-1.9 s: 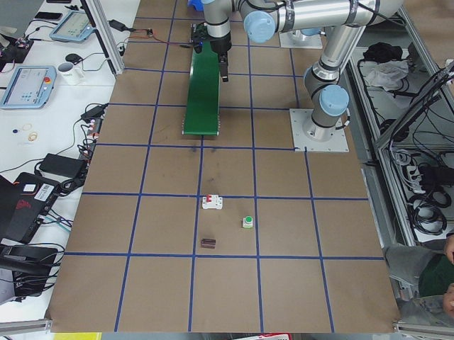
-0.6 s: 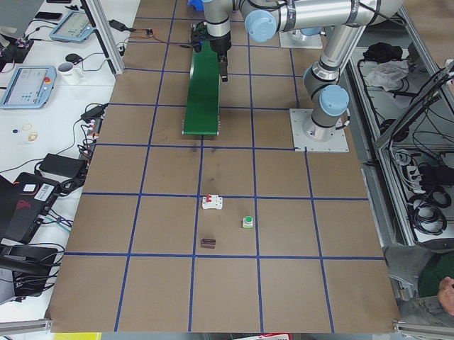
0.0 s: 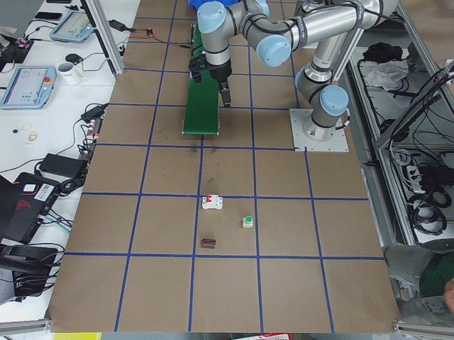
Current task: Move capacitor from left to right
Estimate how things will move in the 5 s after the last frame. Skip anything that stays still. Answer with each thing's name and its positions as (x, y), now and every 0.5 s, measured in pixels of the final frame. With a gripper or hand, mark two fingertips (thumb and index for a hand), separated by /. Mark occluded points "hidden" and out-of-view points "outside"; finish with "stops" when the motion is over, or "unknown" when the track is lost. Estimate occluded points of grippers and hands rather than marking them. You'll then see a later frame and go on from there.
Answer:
human hand on the left: (450, 283)/(453, 280) outside (449, 290)/(453, 287) (444, 268)/(446, 267) (435, 225)/(432, 229) (426, 183)/(418, 190) (432, 175)/(424, 176) (437, 174)/(430, 172) (438, 170)/(430, 172) stops
human hand on the right: outside (451, 250)/(447, 255) (452, 250)/(449, 257) (452, 232)/(448, 240) (452, 198)/(445, 204) (451, 164)/(442, 168) (444, 153)/(435, 158) (441, 152)/(432, 157) (443, 153)/(433, 158) (445, 152)/(435, 157) (448, 149)/(437, 154)
robot's left gripper: (227, 103)/(222, 86) (229, 136)/(224, 119) (225, 182)/(223, 163) (227, 228)/(226, 207) (219, 247)/(219, 226) (210, 247)/(210, 225) (210, 247)/(212, 226) (218, 252)/(224, 231) (212, 254)/(218, 233) (206, 252)/(211, 232) (206, 252)/(210, 232)

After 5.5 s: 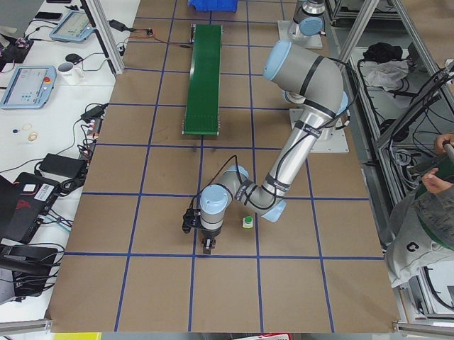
dark brown cylindrical capacitor: (208, 244) (208, 244) (208, 244) (207, 242) (202, 235) (196, 195) (190, 145) (204, 132) (207, 128) (207, 125) (208, 122)
human hand on the left: (438, 169)/(430, 171) (435, 168)/(429, 171) (433, 168)/(428, 171) (431, 168)/(428, 172) (432, 170)/(432, 174) (432, 172)/(432, 176) (432, 174)/(431, 178) (432, 173)/(431, 177) (429, 161)/(426, 164) (424, 145)/(419, 149) (417, 127)/(410, 130)
human hand on the right: (450, 147)/(439, 152) (448, 144)/(438, 150) (446, 140)/(437, 148) (444, 140)/(436, 148) (445, 149)/(434, 155) (445, 153)/(434, 158) (445, 156)/(435, 161) (445, 155)/(435, 160) (443, 145)/(433, 149) (440, 134)/(431, 137) (431, 118)/(423, 121)
robot's left gripper: (208, 252)/(211, 234) (210, 252)/(212, 237) (210, 251)/(212, 240) (211, 249)/(212, 242) (206, 244)/(207, 237) (195, 202)/(195, 195) (193, 151)/(192, 146) (209, 134)/(209, 129) (208, 122)/(207, 117) (199, 116)/(199, 111) (197, 114)/(196, 108)

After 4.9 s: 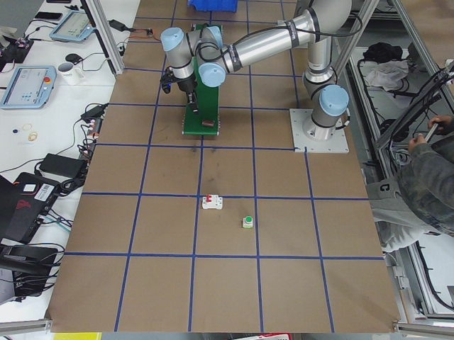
dark brown cylindrical capacitor: (208, 123) (208, 118) (208, 113) (208, 107) (208, 100) (208, 94) (209, 88) (209, 82) (210, 78) (210, 72) (210, 67)
human hand on the left: (421, 135)/(415, 137) (405, 108)/(399, 112) (389, 81)/(382, 87) (395, 86)/(387, 91) (404, 96)/(395, 101) outside outside outside outside outside outside
human hand on the right: (438, 125)/(430, 127) (412, 99)/(405, 103) (387, 74)/(380, 79) (388, 77)/(381, 84) (395, 87)/(388, 93) outside outside outside outside outside outside
robot's left gripper: (197, 115)/(197, 108) (197, 113)/(196, 105) (189, 111)/(188, 97) (185, 113)/(184, 99) (186, 110)/(183, 96) (186, 112)/(183, 98) (187, 111)/(183, 96) (187, 108)/(183, 93) (186, 89)/(185, 75) (187, 78)/(187, 64) (188, 74)/(189, 61)
robot's right gripper: outside outside outside outside outside outside (215, 1)/outside (217, 3)/outside (219, 16)/(220, 6) (213, 24)/(214, 16) (214, 31)/(214, 25)

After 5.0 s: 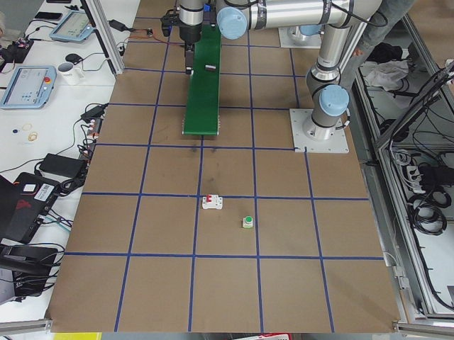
dark brown cylindrical capacitor: (210, 67) (211, 62) (211, 57) (211, 52) (211, 47) (212, 43) (212, 39) (213, 35) (213, 31) hidden hidden
robot's left gripper: (188, 74)/(188, 61) (193, 67)/(193, 54) (198, 66)/(199, 53) (197, 70)/(198, 57) (195, 74)/(196, 61) (196, 73)/(197, 60) (196, 71)/(197, 58) (198, 67)/(198, 54) (199, 66)/(200, 53) stops
robot's right gripper: (214, 31)/(214, 25) (213, 31)/(215, 25) (214, 32)/(216, 26) (214, 33)/(216, 27) (214, 34)/(217, 28) (213, 33)/(215, 27) (213, 33)/(215, 28) (213, 37)/(216, 31) (214, 38)/(216, 35) (213, 30)/(215, 28) (209, 12)/(210, 9)

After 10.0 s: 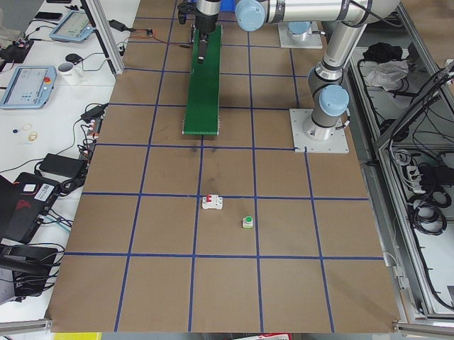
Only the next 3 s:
robot's left gripper: (200, 64)/(200, 51) (200, 64)/(200, 51) (200, 64)/(200, 50) (200, 64)/(200, 51) (200, 64)/(200, 50) (202, 64)/(202, 50) (220, 65)/(221, 50)

